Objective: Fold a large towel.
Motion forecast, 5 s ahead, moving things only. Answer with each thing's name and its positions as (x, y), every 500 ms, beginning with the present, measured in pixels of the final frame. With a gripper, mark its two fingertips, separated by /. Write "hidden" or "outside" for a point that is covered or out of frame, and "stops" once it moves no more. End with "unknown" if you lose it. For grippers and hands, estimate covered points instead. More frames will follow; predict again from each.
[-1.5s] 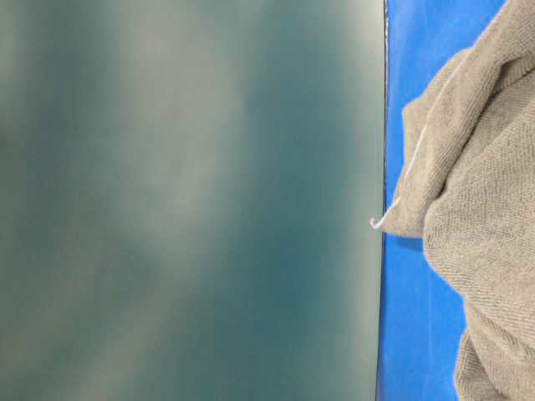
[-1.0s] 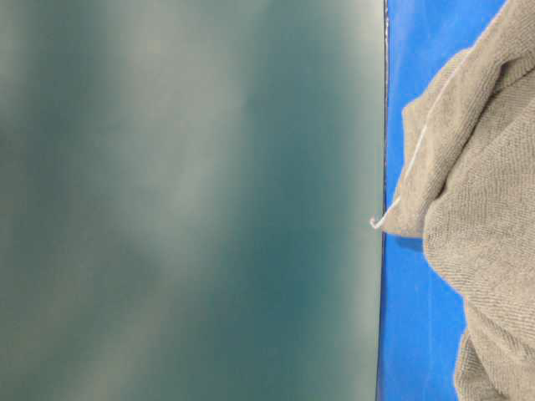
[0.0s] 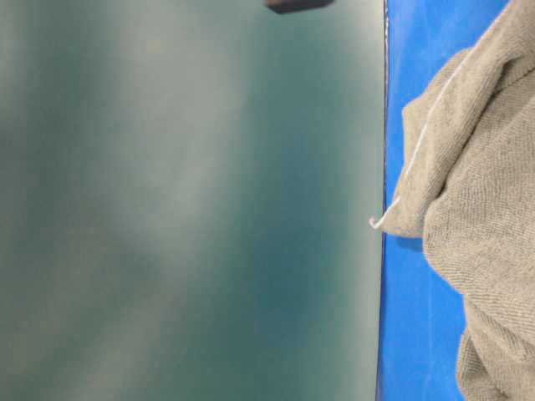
large beige towel: (489, 209) (433, 217) (377, 225) (232, 242) (197, 197) (223, 194) (271, 200) (302, 200) (375, 200) (448, 200) (480, 201)
right gripper: outside outside (130, 12)/(138, 7) (23, 46)/(29, 40) outside outside outside outside outside outside outside

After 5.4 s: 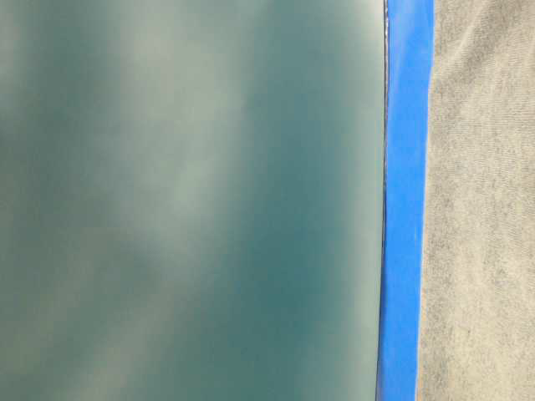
large beige towel: (481, 202) (481, 202) (481, 202) (482, 202) (453, 202) (381, 199) (353, 139) (326, 80) (320, 39) (387, 66) (453, 92)
right gripper: outside outside outside outside outside outside outside outside (168, 98)/(170, 91) (225, 149)/(227, 141) (282, 199)/(284, 192)

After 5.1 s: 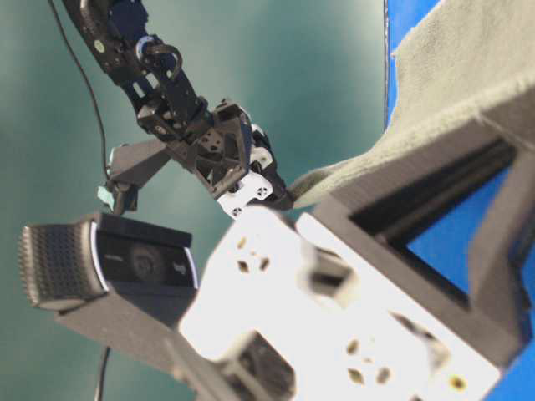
large beige towel: (464, 96) (472, 121) (472, 150) (472, 150) (472, 150) (472, 150) (468, 150) (447, 147) (406, 146) (431, 142) (506, 142)
left gripper: (532, 104)/(514, 125) (533, 263)/(533, 279) (356, 330)/(346, 311) (176, 301)/(156, 289) (247, 272)/(229, 265) (364, 247)/(355, 241) (406, 242)/(403, 232) (351, 247)/(347, 236) (282, 259)/(278, 250) (368, 287)/(357, 276) (533, 326)/(533, 316)
right gripper: (291, 207)/(293, 200) (287, 214)/(291, 209) (221, 192)/(225, 187) (170, 96)/(175, 91) (256, 55)/(260, 49) (368, 67)/(372, 60) (402, 81)/(406, 71) (351, 82)/(355, 71) (273, 59)/(278, 51) outside outside

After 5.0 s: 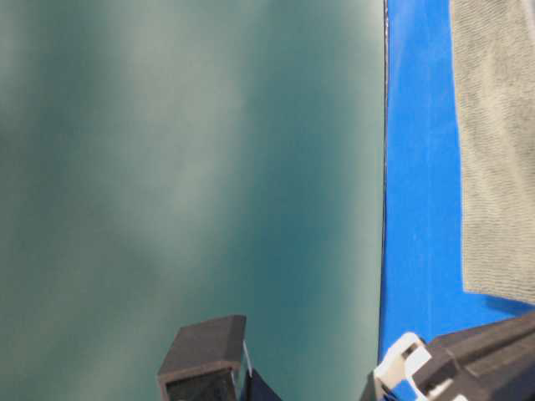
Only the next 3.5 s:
left gripper: (533, 326)/(533, 316) (533, 363)/(533, 352) (348, 388)/(336, 366) outside outside outside outside outside

